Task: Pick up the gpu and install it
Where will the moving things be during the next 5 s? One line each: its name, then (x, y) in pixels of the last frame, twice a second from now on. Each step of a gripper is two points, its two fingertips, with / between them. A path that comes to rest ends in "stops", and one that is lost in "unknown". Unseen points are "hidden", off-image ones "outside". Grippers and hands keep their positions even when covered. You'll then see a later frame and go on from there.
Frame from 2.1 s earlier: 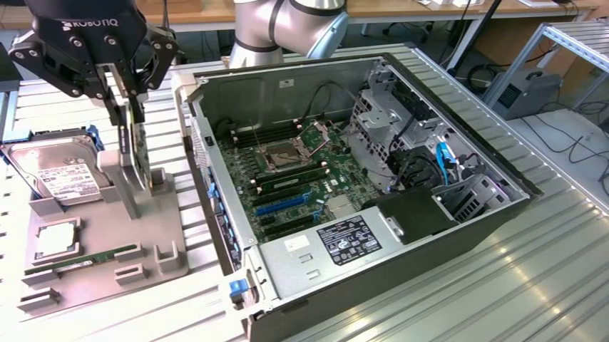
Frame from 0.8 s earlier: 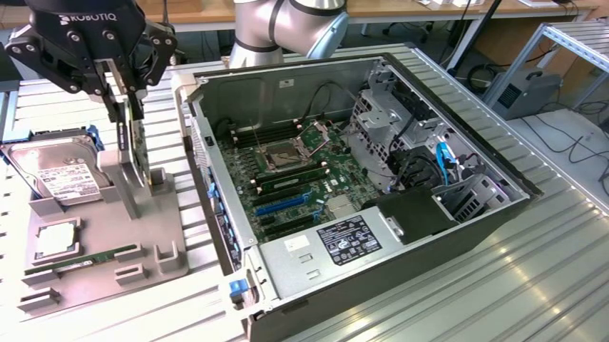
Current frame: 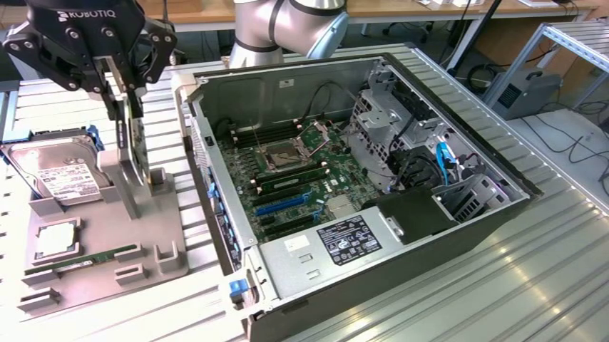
graphics card: (131, 137) (131, 135) (131, 134) (130, 134) (130, 133) (129, 131) (129, 130) (128, 128) stops
gripper: (136, 113)/(119, 115) (136, 112)/(118, 114) (136, 111)/(118, 113) (136, 110)/(118, 112) (135, 109)/(117, 111) (135, 108)/(117, 110) (134, 106)/(116, 108) (134, 105)/(116, 107) (133, 103)/(115, 105) stops

